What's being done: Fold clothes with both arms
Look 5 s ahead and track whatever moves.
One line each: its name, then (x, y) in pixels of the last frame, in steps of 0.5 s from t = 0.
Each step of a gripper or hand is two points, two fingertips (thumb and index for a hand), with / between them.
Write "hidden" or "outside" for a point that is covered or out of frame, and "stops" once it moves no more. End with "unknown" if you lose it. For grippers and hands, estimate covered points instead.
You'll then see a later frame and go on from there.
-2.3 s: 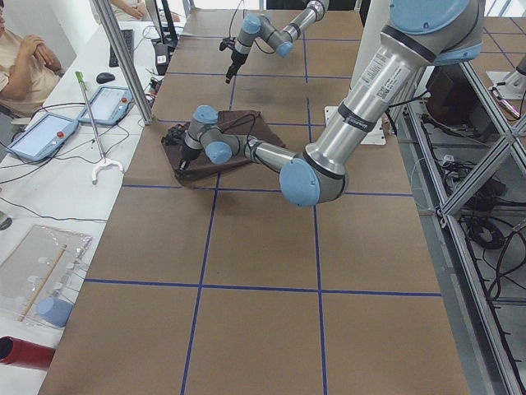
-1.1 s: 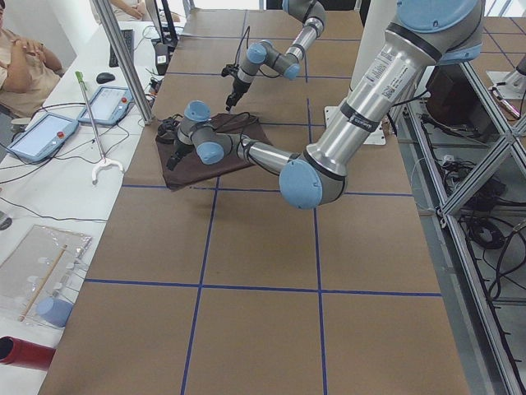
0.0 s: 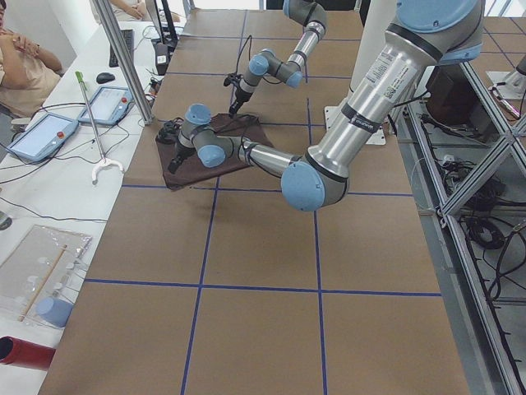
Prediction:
dark brown shirt: (213, 151) (213, 151) (219, 146) (235, 135) (252, 123) (257, 121) stops
human hand on the left: (7, 35)/(14, 35) (13, 35)/(21, 36) (16, 35)/(24, 36) (16, 34)/(19, 32) (15, 33)/(13, 28) (26, 42)/(31, 41) (25, 39)/(27, 37) (21, 32)/(16, 28) (17, 28)/(13, 23) (13, 25)/(10, 19) (9, 21)/(8, 15)
human hand on the right: (16, 39)/(7, 35) (16, 37)/(7, 32) (17, 35)/(8, 30) (18, 33)/(11, 28) (20, 31)/(14, 26) (14, 39)/(4, 37) (15, 35)/(6, 33) (19, 29)/(12, 25) (19, 27)/(13, 22) (19, 25)/(13, 19) (19, 24)/(14, 17)
robot's left gripper: (173, 172)/(184, 159) (173, 173)/(185, 160) (173, 173)/(185, 160) (177, 169)/(188, 155) (181, 164)/(192, 150) (183, 163)/(193, 149) (183, 163)/(194, 148) (184, 163)/(194, 149) stops
robot's right gripper: (230, 117)/(234, 113) (232, 117)/(234, 115) (234, 117)/(234, 116) (251, 109)/(251, 109) (276, 99)/(276, 99) (282, 97)/(283, 94) (289, 101)/(288, 90) (299, 105)/(296, 95) (304, 107)/(300, 99) (303, 107)/(300, 101) (301, 105)/(300, 103)

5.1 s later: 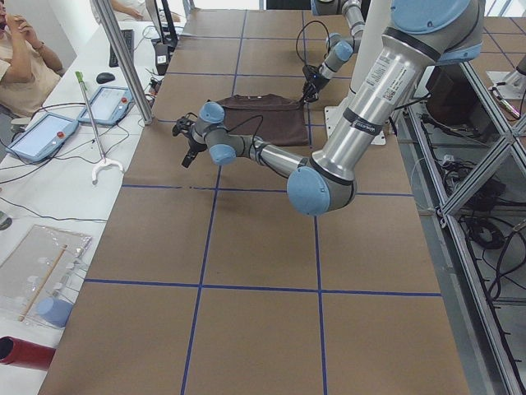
human hand on the left: (8, 21)/(7, 14) (12, 25)/(10, 18) (15, 30)/(12, 23) (16, 32)/(11, 27) (14, 33)/(9, 28) (12, 33)/(7, 28) (13, 33)/(7, 28) (12, 31)/(7, 26) stops
robot's left gripper: (186, 166)/(197, 152) (186, 166)/(197, 152) (187, 166)/(198, 152) (188, 166)/(199, 152) (190, 160)/(200, 146) (224, 145)/(231, 128) (273, 129)/(276, 110) (300, 131)/(296, 115) (312, 138)/(308, 128) (312, 141)/(309, 131) (313, 141)/(309, 133)
robot's right gripper: (301, 105)/(300, 103) (299, 103)/(299, 103) (299, 99)/(299, 99) (304, 99)/(304, 98) (303, 95)/(302, 88) (298, 84)/(297, 78) (289, 77)/(289, 72) stops

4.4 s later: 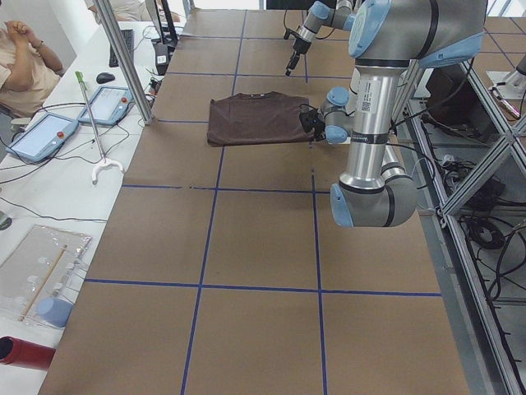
robot's left gripper: (312, 140)/(309, 131) (313, 142)/(309, 133) (312, 140)/(310, 133) (312, 138)/(310, 134) (310, 133)/(310, 133) (310, 125)/(310, 125) stops
robot's right gripper: (286, 76)/(287, 71) (286, 76)/(287, 71) (286, 76)/(287, 71) (286, 76)/(287, 71) (286, 79)/(287, 73) (282, 89)/(286, 82) (283, 95)/(288, 88) (286, 97)/(290, 90) (290, 99)/(293, 93) stops

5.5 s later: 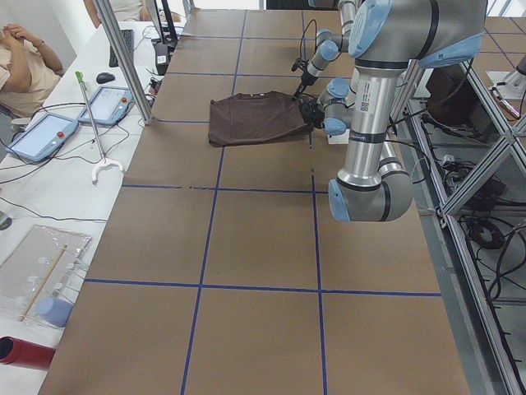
dark brown shirt: (259, 118) (259, 118) (260, 117) (261, 115) (268, 118) (272, 121) (267, 123) (262, 125) stops
human hand on the left: (6, 34)/(4, 28) (6, 33)/(4, 27) (3, 30)/(2, 23) (1, 26)/(0, 19) (6, 20)/(7, 12) (9, 18)/(11, 9) (10, 21)/(10, 13) (11, 24)/(8, 17) stops
human hand on the right: (14, 30)/(7, 26) (14, 29)/(7, 24) (16, 32)/(11, 32) (18, 36)/(16, 42) (21, 30)/(19, 26) (23, 26)/(20, 16) (21, 26)/(17, 17) (20, 26)/(14, 18) stops
robot's left gripper: (310, 124)/(309, 124) (310, 123)/(309, 123) (310, 122)/(310, 122) (311, 104)/(311, 104) (318, 90)/(318, 89) (287, 101)/(287, 101) (257, 116)/(257, 115) (238, 132)/(238, 132) (236, 137)/(236, 135) (240, 139)/(242, 124) (240, 139)/(242, 123)
robot's right gripper: (293, 101)/(295, 97) (293, 100)/(295, 97) (294, 98)/(294, 98) (295, 88)/(296, 88) (303, 72)/(303, 72) (286, 81)/(286, 81) (260, 91)/(261, 90) (247, 99)/(247, 99) (245, 101)/(246, 99) (247, 104)/(252, 96) (259, 114)/(261, 103)

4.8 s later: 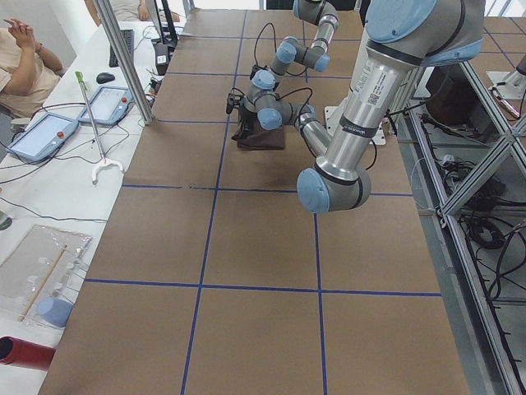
human hand on the left: (11, 26)/(8, 20) (11, 27)/(9, 20) (11, 28)/(8, 22) (9, 31)/(4, 26) (9, 33)/(3, 28) (14, 27)/(10, 20) (18, 23)/(17, 13) (20, 21)/(19, 12) (18, 21)/(15, 12) (15, 21)/(11, 13) (14, 21)/(10, 13)
human hand on the right: (20, 27)/(13, 20) (20, 28)/(14, 20) (19, 29)/(12, 21) (16, 30)/(8, 24) (15, 31)/(6, 26) (20, 27)/(14, 18) (25, 23)/(21, 13) (27, 22)/(24, 12) (25, 23)/(21, 13) stops
robot's left gripper: (240, 139)/(242, 123) (240, 139)/(241, 123) (241, 139)/(242, 123) (242, 138)/(243, 122) (242, 141)/(244, 126) (238, 146)/(239, 132) (229, 155)/(230, 141) (205, 166)/(209, 153) (199, 159)/(205, 145) (200, 163)/(211, 149) (208, 215)/(223, 197)
robot's right gripper: (256, 110)/(259, 100) (259, 116)/(260, 104) (250, 114)/(251, 101) (224, 109)/(228, 97) (205, 95)/(210, 84) (206, 88)/(210, 78) (207, 87)/(211, 77) (207, 87)/(212, 77) (209, 81)/(213, 71) (224, 45)/(224, 36) (254, 20)/(251, 11)

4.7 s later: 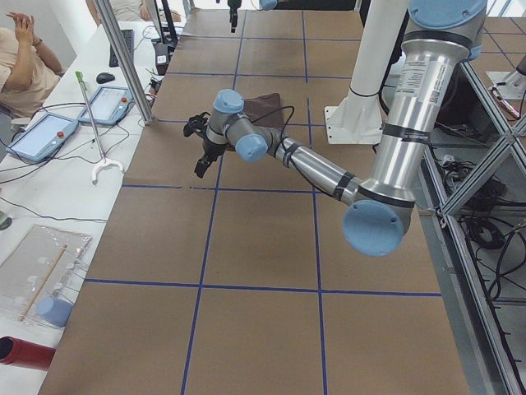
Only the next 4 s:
human hand on the left: (15, 21)/(10, 13) (13, 21)/(10, 13) (12, 20)/(11, 12) (10, 20)/(12, 12) (9, 20)/(10, 11) (7, 20)/(8, 11) stops
robot's left gripper: (200, 177)/(213, 162) (215, 234)/(229, 212) (234, 267)/(241, 239) (246, 273)/(249, 244) (244, 265)/(248, 237) (244, 259)/(248, 231) stops
robot's right gripper: (233, 33)/(232, 24) (265, 17)/(262, 9) (282, 10)/(282, 3) stops

